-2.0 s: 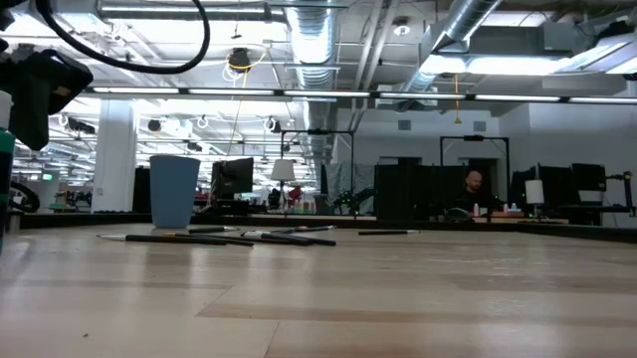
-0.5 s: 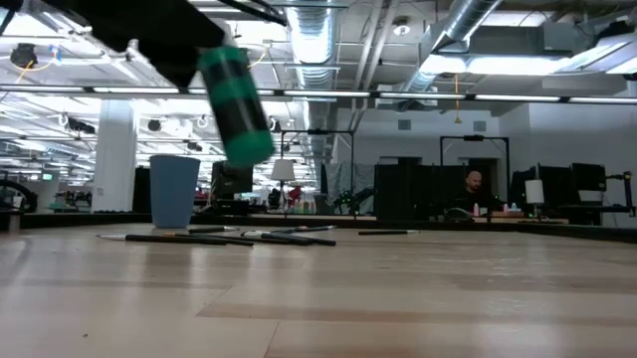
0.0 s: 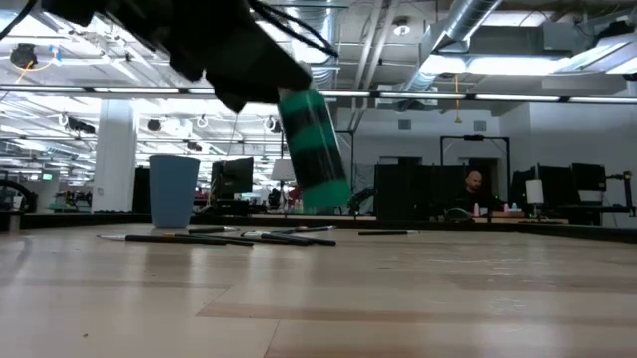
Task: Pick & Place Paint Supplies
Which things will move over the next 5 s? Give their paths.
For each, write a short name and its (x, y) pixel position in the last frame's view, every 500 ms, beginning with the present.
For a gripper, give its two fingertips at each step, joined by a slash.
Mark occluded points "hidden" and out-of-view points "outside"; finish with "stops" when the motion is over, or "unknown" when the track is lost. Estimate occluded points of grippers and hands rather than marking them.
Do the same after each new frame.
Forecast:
green paint bottle with white cap: (310, 137) (301, 183) (306, 188) (304, 188) (304, 188) (304, 188) (304, 188) (304, 188) (304, 188) (307, 188) (340, 110)
robot's left gripper: (310, 104)/(307, 90) (305, 140)/(301, 129) (302, 143)/(292, 127) (239, 73)/(202, 42) (178, 2)/outside outside (81, 60)/(46, 38) (72, 59)/(56, 49) (66, 58)/(66, 58) (67, 58)/(66, 58) (49, 36)/(48, 35)
robot's right gripper: outside outside/(455, 11) outside/(448, 11) (358, 1)/(359, 36) (303, 51)/(311, 79) (288, 28)/(297, 60) (275, 113)/(285, 128) (297, 127)/(304, 142) (291, 124)/(298, 137) (300, 133)/(303, 140) (319, 62)/(319, 77)

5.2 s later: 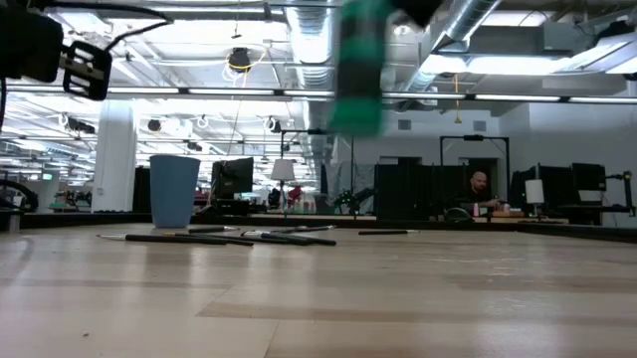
green paint bottle with white cap: (360, 58) (511, 36) (632, 18) hidden hidden hidden hidden hidden hidden hidden hidden
robot's left gripper: (50, 29)/(49, 29) (58, 32)/(58, 31) (66, 35)/(65, 35) (70, 37)/(70, 37) (70, 36)/(70, 36) (70, 35)/(70, 34) (70, 35)/(69, 34) (69, 35)/(68, 34) (70, 35)/(70, 35) (119, 1)/(119, 1) outside
robot's right gripper: outside/(360, 11) outside outside outside outside outside outside outside outside outside outside

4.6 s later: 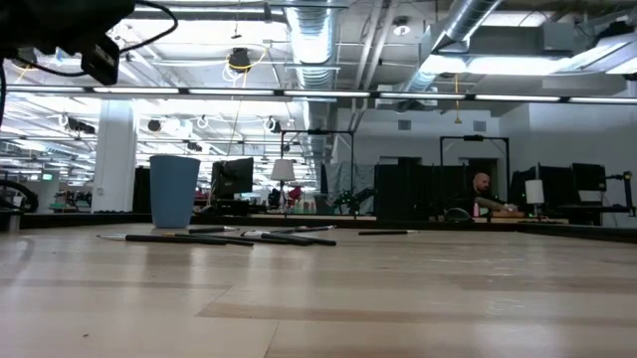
small black paintbrush: (213, 230) (213, 230) (213, 230) (213, 230) (213, 230) (213, 230) (212, 230) (210, 230) (209, 230) (210, 163) (211, 73)
robot's left gripper: (130, 1)/(130, 1) outside outside (235, 115)/(236, 114) (230, 165)/(241, 159) (226, 184)/(238, 179) (218, 210)/(231, 209) (220, 229)/(234, 229) (228, 230)/(229, 230) (263, 156)/(263, 156) (222, 62)/(222, 62)

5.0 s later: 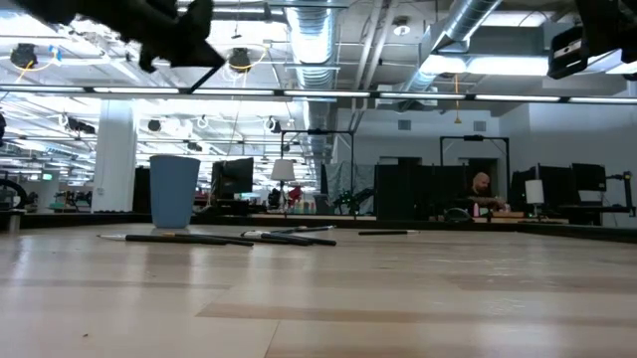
small black paintbrush: (211, 73) (191, 91) (182, 109) (186, 126) (182, 145) hidden hidden hidden hidden hidden hidden
robot's left gripper: (222, 62)/(222, 62) (188, 81)/(188, 81) (191, 98)/(191, 98) (195, 114)/(195, 114) (196, 125)/(197, 125) (193, 124)/(201, 123) (240, 102)/(249, 99) (233, 115)/(242, 103) (155, 133)/(155, 114) (107, 193)/(100, 189) (119, 210)/(105, 209)

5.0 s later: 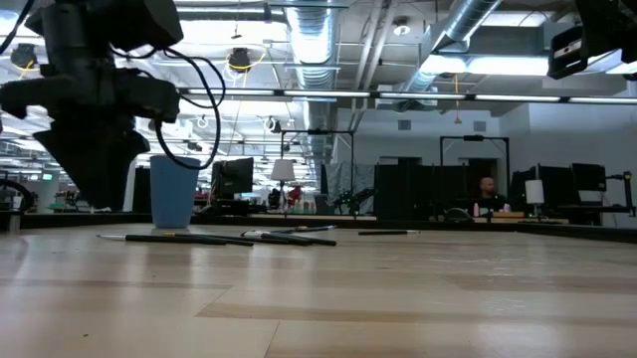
black paintbrush with silver ferrule: (163, 239) (164, 238) (177, 235) (160, 197) (193, 99) (189, 61) (184, 64) (181, 76) (181, 86) (180, 92) (188, 82)
black paintbrush with gold ferrule: (203, 239) (204, 239) (223, 238) (229, 238) stops
robot's left gripper: (119, 210)/(105, 209) (121, 232)/(106, 232) (110, 245)/(108, 245) (110, 214)/(110, 214) (186, 92)/(186, 92) (180, 54)/(180, 54) (181, 50)/(181, 49) (185, 67)/(185, 67) (181, 70)/(181, 70) (187, 68)/(187, 68) (198, 50)/(198, 50)

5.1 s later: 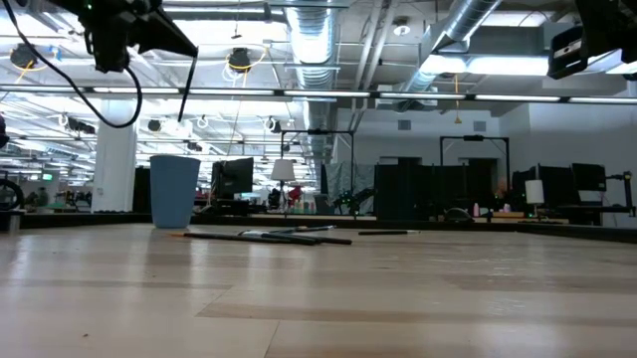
black paintbrush with silver ferrule: (190, 81) (190, 101) (190, 121) hidden hidden hidden hidden hidden hidden hidden hidden
robot's left gripper: (197, 54)/(197, 54) (204, 87)/(204, 87) (202, 97)/(202, 97) (201, 99)/(200, 96) outside (317, 48)/(317, 47) (304, 134)/(305, 133) (301, 156)/(312, 148) (293, 193)/(306, 187) (299, 195)/(313, 191) (295, 191)/(308, 188)

